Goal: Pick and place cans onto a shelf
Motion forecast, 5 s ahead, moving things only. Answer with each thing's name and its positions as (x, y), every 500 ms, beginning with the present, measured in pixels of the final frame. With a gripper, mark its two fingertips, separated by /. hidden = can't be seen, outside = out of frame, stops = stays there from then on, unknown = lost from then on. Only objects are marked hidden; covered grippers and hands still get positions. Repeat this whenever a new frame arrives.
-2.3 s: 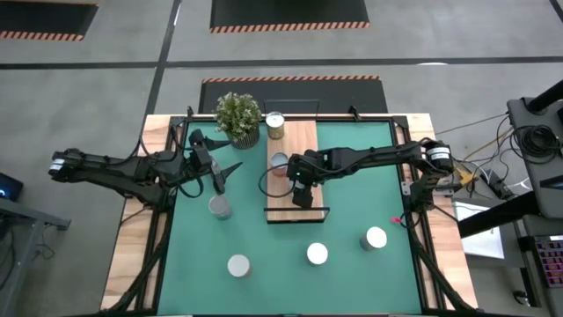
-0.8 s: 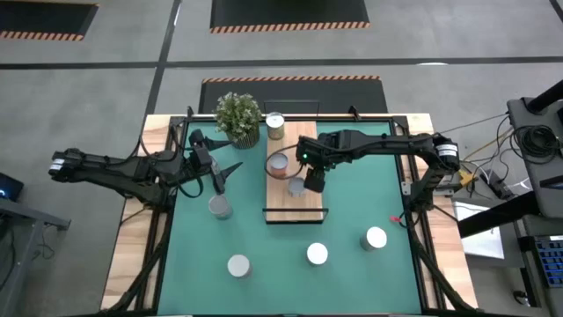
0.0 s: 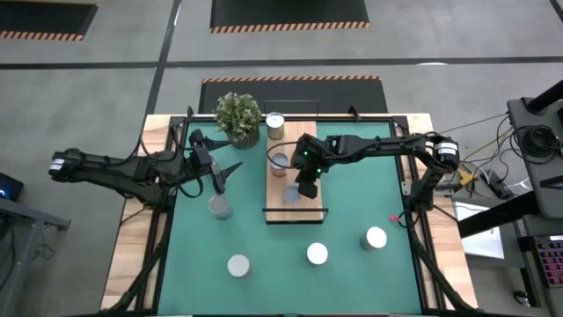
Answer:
robot's left gripper: (234, 142)/(242, 161) (235, 146)/(243, 165) (258, 165)/(260, 180) (275, 165)/(275, 166) (284, 183)/(284, 183) (286, 188)/(286, 188) (286, 191)/(286, 191) (285, 194)/(285, 194) (287, 191)/(287, 191) (286, 183)/(286, 183) (275, 176)/(275, 176)
robot's right gripper: (295, 180)/(295, 180) (295, 169)/(295, 169) (308, 173)/(308, 173) (313, 174)/(313, 174) (314, 176)/(314, 176) (314, 176)/(314, 176) (314, 176)/(314, 176) (314, 176)/(314, 176) (314, 176)/(314, 176) (321, 169)/(321, 169) (313, 184)/(313, 184)

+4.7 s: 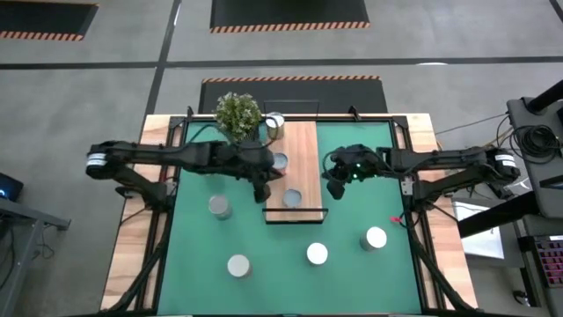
short grey can: (292, 198) (292, 198) (292, 198) (292, 199) (285, 200) (279, 201) stops
robot's left gripper: (281, 176)/(281, 176) (267, 170)/(267, 170) (242, 162)/(242, 162) (227, 160)/(227, 160) (228, 161)/(228, 161) (230, 162)/(230, 162) (238, 166)/(238, 166) stops
robot's right gripper: (321, 176)/(321, 176) (315, 183)/(315, 183) (307, 190)/(307, 190) (307, 192)/(307, 192) (290, 193)/(290, 193) (289, 188)/(289, 188) (298, 182)/(298, 182) (308, 167)/(308, 167) (296, 157)/(296, 157) (286, 156)/(286, 156) (292, 160)/(292, 160)

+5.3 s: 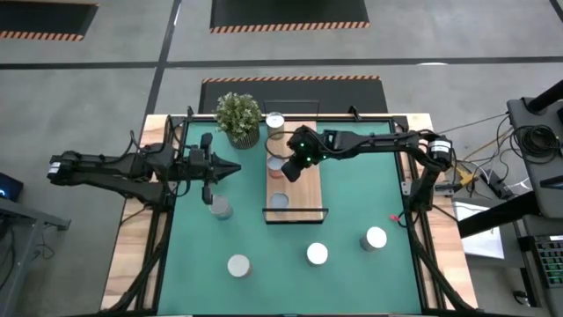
tall blue-grey can: (220, 208) (220, 208) (220, 208) (220, 208) (220, 208) (220, 208) (220, 208) hidden hidden hidden (289, 144)
robot's left gripper: (241, 167)/(241, 167) (241, 168)/(241, 168) (243, 172)/(243, 172) (220, 194)/(220, 194) (209, 200)/(214, 208) (208, 194)/(224, 210) (210, 196)/(226, 211) (211, 197)/(225, 212) (207, 194)/(219, 208) (233, 163)/(244, 180) (267, 137)/(275, 158)
robot's right gripper: (286, 164)/(286, 164) (287, 161)/(287, 161) (296, 160)/(296, 160) (309, 168)/(309, 168) (312, 167)/(312, 167) (312, 167)/(312, 167) (312, 168)/(312, 168) (312, 168)/(312, 168) (312, 168)/(312, 168) (316, 169)/(316, 169) (331, 167)/(331, 167)

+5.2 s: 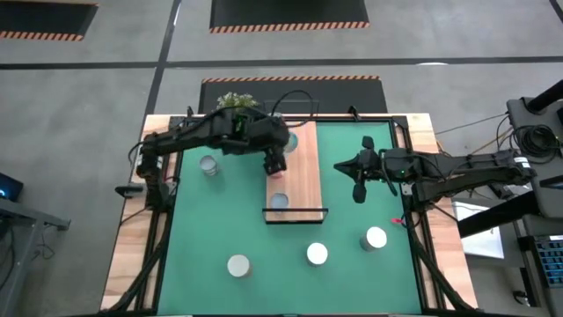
robot's left gripper: (274, 128)/(282, 148) (287, 132)/(294, 149) (293, 138)/(299, 155) (294, 140)/(300, 157) (294, 140)/(300, 157) (294, 139)/(300, 157) (297, 136)/(304, 156) (298, 151)/(301, 177) (262, 152)/(271, 174) (237, 145)/(244, 159) (233, 144)/(239, 155)
robot's right gripper: (334, 166)/(334, 166) (334, 167)/(334, 167) (334, 167)/(334, 167) (334, 167)/(334, 167) (334, 167)/(334, 167) (334, 167)/(334, 167) (334, 167)/(334, 167) (334, 167)/(334, 167) (323, 171)/(323, 171) (305, 158)/(305, 158) (294, 145)/(294, 145)

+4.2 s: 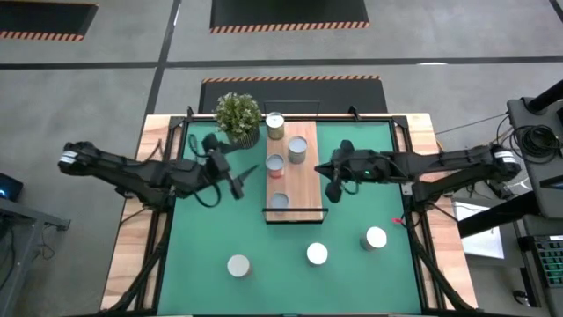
tall blue-grey can: (297, 150) (297, 150) (297, 150) (299, 146) (300, 141) (302, 137) stops
robot's left gripper: (248, 145)/(258, 164) (233, 144)/(240, 156) stops
robot's right gripper: (315, 168)/(315, 168) (300, 150)/(300, 150) (292, 145)/(292, 145) (290, 144)/(290, 144) (296, 127)/(296, 127) (309, 127)/(309, 127) (310, 135)/(310, 135) (295, 136)/(295, 136) (294, 123)/(294, 123) (299, 121)/(299, 121) (314, 116)/(314, 116)

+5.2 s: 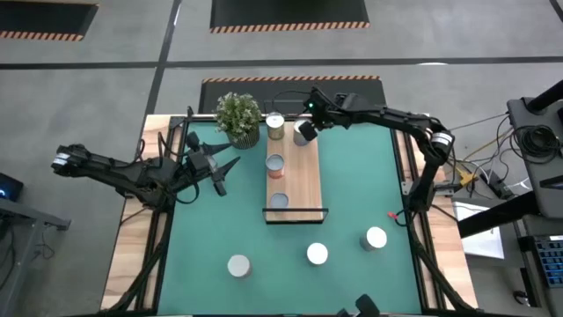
robot's right gripper: (317, 120)/(317, 120) (312, 128)/(312, 128) (302, 134)/(302, 134) (296, 126)/(296, 126) (295, 121)/(295, 121) stops

